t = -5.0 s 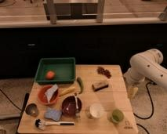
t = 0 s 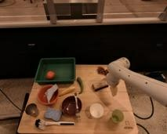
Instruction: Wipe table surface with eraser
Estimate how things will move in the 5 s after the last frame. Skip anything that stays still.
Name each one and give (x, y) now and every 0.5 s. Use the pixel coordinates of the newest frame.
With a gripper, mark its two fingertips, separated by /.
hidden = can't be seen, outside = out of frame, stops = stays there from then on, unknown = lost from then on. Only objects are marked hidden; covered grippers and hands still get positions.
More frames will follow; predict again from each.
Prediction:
tan and black eraser: (100, 86) (100, 86) (100, 87) (100, 88) (100, 88) (100, 89) (100, 89) (100, 90) (100, 91) (100, 91) (105, 88)
robot's right gripper: (113, 96)/(103, 82) (111, 95)/(102, 82) (110, 95)/(102, 81) (109, 95)/(102, 81) (109, 95)/(101, 81) (107, 94)/(101, 83) (105, 91)/(103, 88) (102, 91)/(101, 89) (103, 91)/(102, 90) (104, 91)/(104, 89) (110, 87)/(109, 86)

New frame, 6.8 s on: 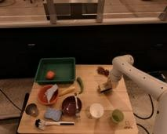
tan and black eraser: (106, 88) (98, 86) (100, 89) (102, 92) (101, 88) (96, 90) (100, 93) (104, 91) (100, 89) stops
robot's right gripper: (110, 85)/(109, 84) (101, 84)/(100, 83) (98, 89)/(97, 88) (107, 90)/(106, 88) (105, 85)/(104, 84) (100, 88)/(98, 86) (105, 92)/(104, 90) (108, 88)/(107, 87) (104, 87)/(103, 85) stops

